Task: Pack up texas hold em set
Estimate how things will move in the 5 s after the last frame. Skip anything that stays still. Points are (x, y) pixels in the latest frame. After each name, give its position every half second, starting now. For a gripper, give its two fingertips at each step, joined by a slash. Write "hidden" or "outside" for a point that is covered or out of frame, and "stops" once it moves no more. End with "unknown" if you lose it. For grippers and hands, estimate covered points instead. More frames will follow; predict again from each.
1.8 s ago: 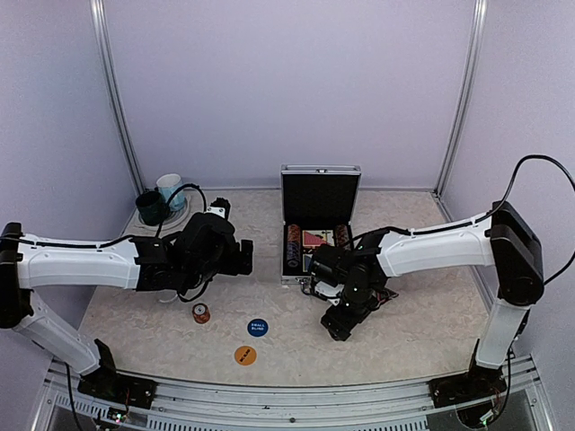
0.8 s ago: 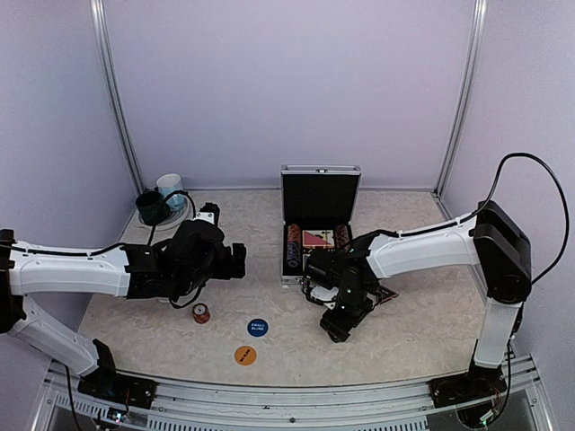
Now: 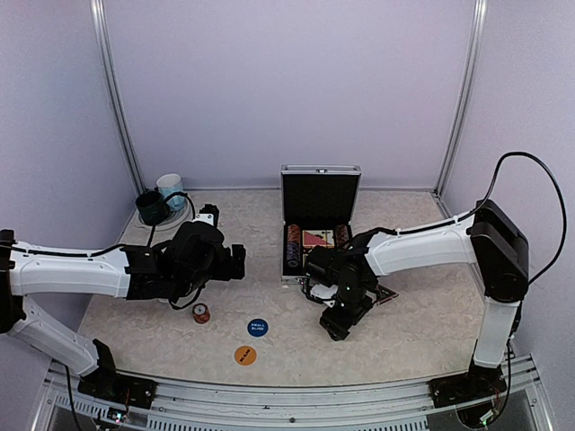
robot's left gripper: (206, 250)/(244, 252) (206, 250)/(244, 251) (208, 251)/(246, 252) (226, 269)/(262, 273) (270, 282)/(298, 284) (296, 297)/(314, 294) (307, 304)/(320, 298) (312, 303)/(322, 295) (317, 297)/(323, 289) (319, 303)/(325, 297) (326, 298)/(327, 297)
robot's right gripper: (334, 337)/(350, 320) (335, 334)/(347, 321) (336, 332)/(345, 322) (333, 322)/(342, 312) (328, 314)/(337, 303) (324, 312)/(333, 301) (325, 309)/(334, 298) (325, 308)/(334, 296) (318, 310)/(327, 298) stops

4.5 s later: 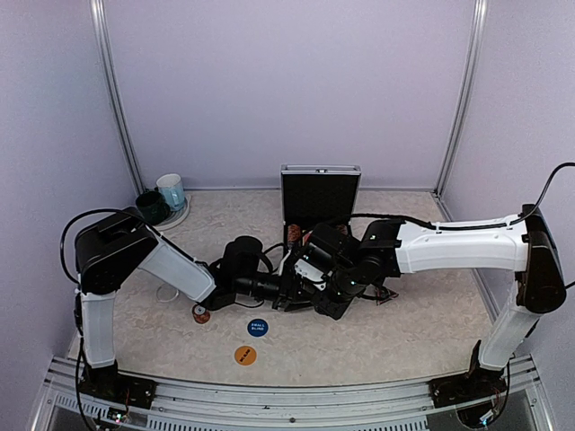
robot's left gripper: (318, 302)/(325, 296) (326, 298)/(327, 297) (332, 274)/(333, 274) (339, 220)/(340, 220) (348, 255)/(348, 256) (349, 268)/(349, 270) (350, 269)/(350, 270) (350, 252)/(354, 272) (340, 236)/(352, 261) (279, 215)/(312, 232) (219, 242)/(256, 249)
robot's right gripper: (318, 310)/(327, 298) (320, 309)/(328, 297) (327, 304)/(354, 273) (359, 280)/(394, 259) (379, 262)/(418, 255) (384, 262)/(422, 259) (382, 264)/(421, 259) (379, 264)/(417, 260) (372, 267)/(409, 262) (357, 259)/(378, 258) (342, 263)/(352, 262)

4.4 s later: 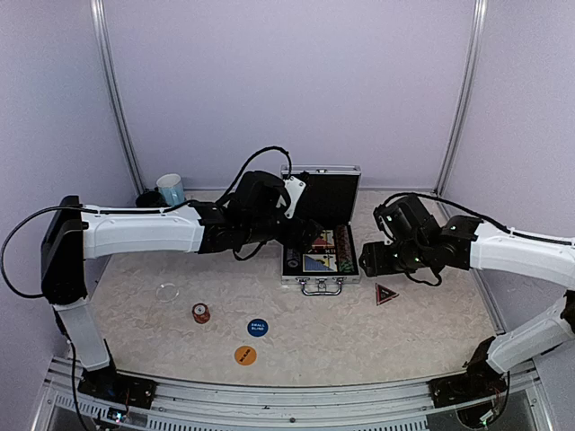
robot's left gripper: (290, 211)/(321, 231) (225, 241)/(261, 249) (200, 248)/(237, 252) (183, 258)/(219, 254) (182, 273)/(219, 274) (187, 296)/(223, 300) (188, 310)/(219, 315) (188, 313)/(216, 318) (191, 313)/(212, 317) (196, 316)/(210, 318) (196, 316)/(210, 319)
robot's right gripper: (361, 261)/(384, 259) (343, 263)/(353, 262) (340, 262)/(347, 261) (338, 254)/(353, 252) (339, 231)/(366, 228) (341, 233)/(369, 230) stops

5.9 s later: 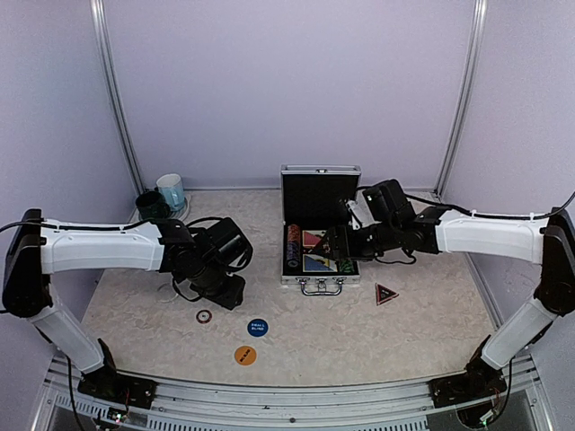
red poker chip stack: hidden hidden hidden hidden hidden hidden hidden hidden (240, 324) (246, 322) (260, 295)
robot's left gripper: (225, 295)/(239, 302) (235, 300)/(248, 308) (237, 306)/(250, 314) (240, 305)/(253, 313) (239, 307)/(252, 317) (239, 313)/(251, 323) (238, 318)/(251, 327) (238, 318)/(250, 328) (235, 315)/(253, 329) (233, 294)/(265, 315) (210, 248)/(241, 250)
robot's right gripper: (315, 250)/(337, 252) (291, 273)/(307, 283) (267, 282)/(279, 296) (255, 295)/(264, 310) (247, 295)/(252, 311) (240, 303)/(244, 317) (240, 309)/(242, 320) (240, 313)/(241, 319) (240, 314)/(241, 320) (245, 318)/(247, 323) (259, 289)/(262, 292)

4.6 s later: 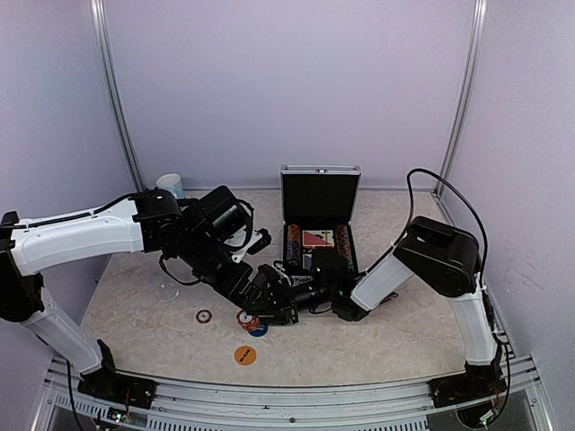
red poker chip stack: (248, 321) (264, 286) (282, 259) (296, 262) hidden hidden hidden hidden hidden hidden (293, 266)
robot's left gripper: (235, 286)/(266, 304) (206, 255)/(237, 256) (205, 274)/(234, 272) (206, 281)/(235, 278) (206, 282)/(235, 279) (206, 283)/(235, 280) (206, 284)/(235, 281) (206, 284)/(235, 281) (205, 284)/(235, 282) (195, 297)/(229, 295) (186, 310)/(217, 312)
robot's right gripper: (249, 311)/(251, 316) (264, 280)/(267, 283) (279, 255)/(285, 252) (293, 257)/(298, 250) (292, 265)/(295, 257) (290, 268)/(293, 260) (288, 270)/(290, 260) (290, 269)/(293, 256) (291, 267)/(295, 253) (285, 264)/(291, 246) (291, 248)/(304, 230)

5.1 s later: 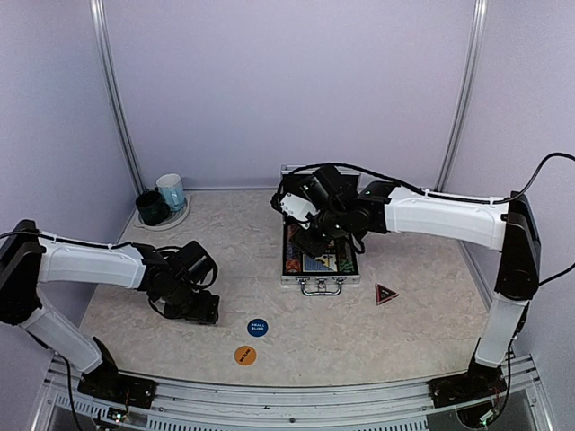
robot's left gripper: (187, 315)/(217, 318) (194, 315)/(217, 319) (201, 315)/(215, 318) (202, 309)/(216, 312) (189, 293)/(222, 297) (142, 268)/(174, 256) (131, 262)/(161, 246) stops
robot's right gripper: (293, 246)/(307, 228) (296, 246)/(311, 228) (298, 244)/(313, 227) (292, 246)/(308, 230) (271, 266)/(287, 254) (219, 309)/(236, 289) (211, 322)/(226, 300) (211, 323)/(224, 304) (210, 323)/(219, 309) (210, 321)/(217, 310) (211, 328)/(222, 310)

